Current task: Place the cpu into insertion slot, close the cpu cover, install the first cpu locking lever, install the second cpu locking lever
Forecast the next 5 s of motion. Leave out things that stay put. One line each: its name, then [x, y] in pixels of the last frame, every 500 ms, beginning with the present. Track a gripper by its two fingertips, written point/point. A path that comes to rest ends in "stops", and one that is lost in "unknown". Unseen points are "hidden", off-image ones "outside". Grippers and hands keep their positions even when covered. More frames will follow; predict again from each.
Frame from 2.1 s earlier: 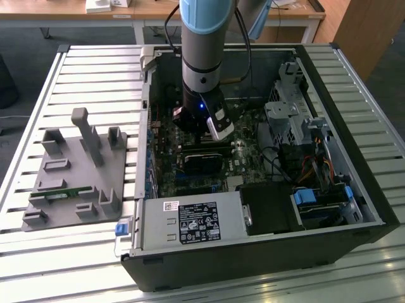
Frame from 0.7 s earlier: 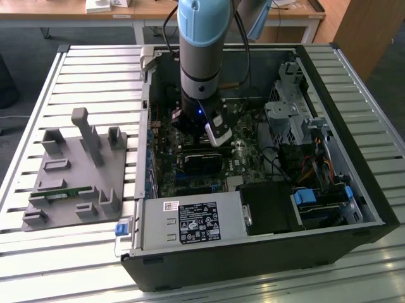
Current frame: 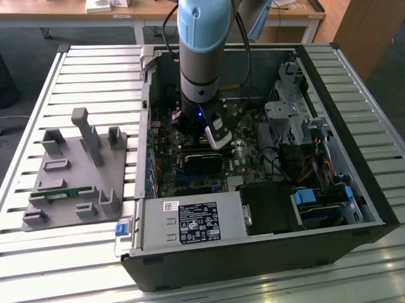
black robot gripper: [195, 142]/[198, 142] [195, 142]/[198, 142] [195, 142]/[198, 142] [194, 142]/[197, 142] [194, 142]/[197, 142] [194, 140]/[197, 140] [194, 137]/[197, 137] [194, 132]/[197, 132] [194, 129]/[197, 129] [194, 127]/[197, 127] [198, 125]/[201, 125]

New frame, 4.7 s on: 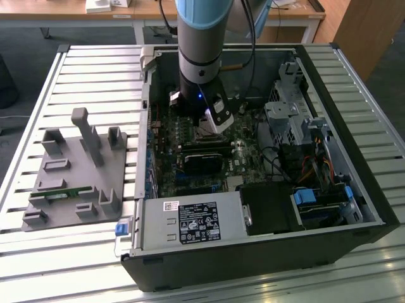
black robot gripper: [194, 126]/[197, 126] [201, 125]/[204, 125] [204, 126]/[207, 126] [204, 129]/[207, 129] [204, 132]/[207, 132] [204, 134]/[207, 134] [203, 137]/[206, 137] [201, 139]/[204, 139] [200, 140]/[203, 140] [199, 141]/[202, 141] [197, 141]/[200, 141]

